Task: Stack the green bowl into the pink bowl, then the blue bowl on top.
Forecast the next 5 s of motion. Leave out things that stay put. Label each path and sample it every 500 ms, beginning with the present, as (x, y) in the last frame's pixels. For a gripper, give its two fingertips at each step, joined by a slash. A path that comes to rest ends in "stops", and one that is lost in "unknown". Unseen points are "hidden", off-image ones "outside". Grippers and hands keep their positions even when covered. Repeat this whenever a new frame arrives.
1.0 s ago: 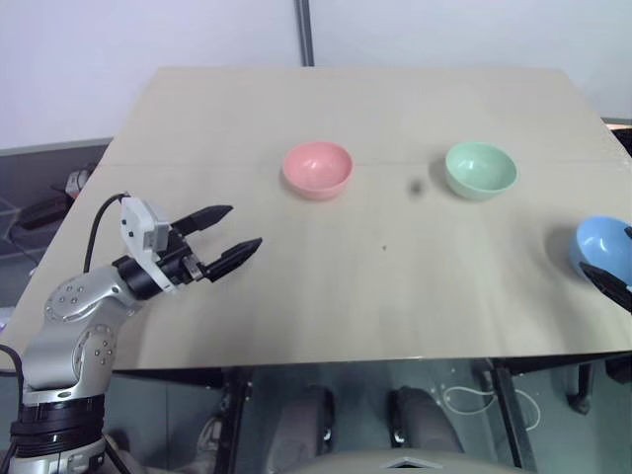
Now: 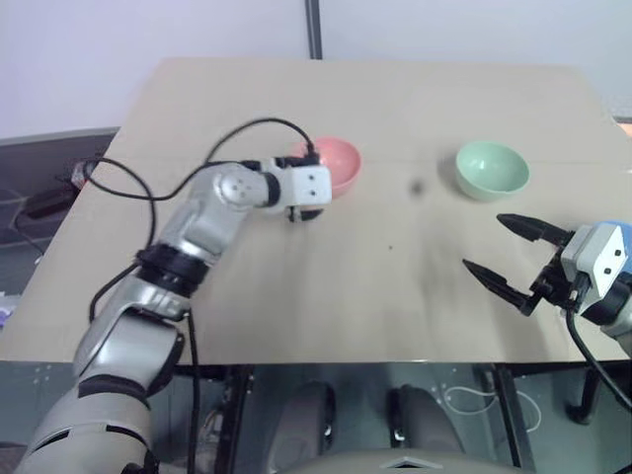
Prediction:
pink bowl: (326, 167) (372, 199) (399, 224) (399, 229) (399, 232) (399, 232) (399, 232) (417, 232) (398, 232) (403, 232) (404, 232)
green bowl: (491, 171) (491, 171) (490, 171) (487, 169) (486, 168) (441, 197) (396, 226) (424, 222) (398, 225) (403, 226) (404, 226)
blue bowl: (612, 252) (612, 252) (612, 252) (612, 252) (612, 252) (612, 252) (612, 252) (612, 252) (608, 249) (613, 236) (482, 227)
left gripper: (318, 178)/(324, 210) (358, 218)/(365, 241) (378, 244)/(385, 263) (348, 224)/(359, 261) (320, 208)/(337, 258) (318, 204)/(337, 251) (316, 199)/(337, 245) (329, 201)/(346, 250) (381, 219)/(384, 280) (376, 222)/(380, 282) (356, 218)/(367, 274)
right gripper: (462, 260)/(496, 216) (471, 263)/(513, 226) (475, 258)/(521, 225) (463, 223)/(498, 189) (457, 195)/(478, 175) (419, 225)/(434, 201) (381, 256)/(390, 227) (424, 232)/(452, 192) (557, 267)/(601, 243) (571, 251)/(598, 242) (451, 252)/(472, 226)

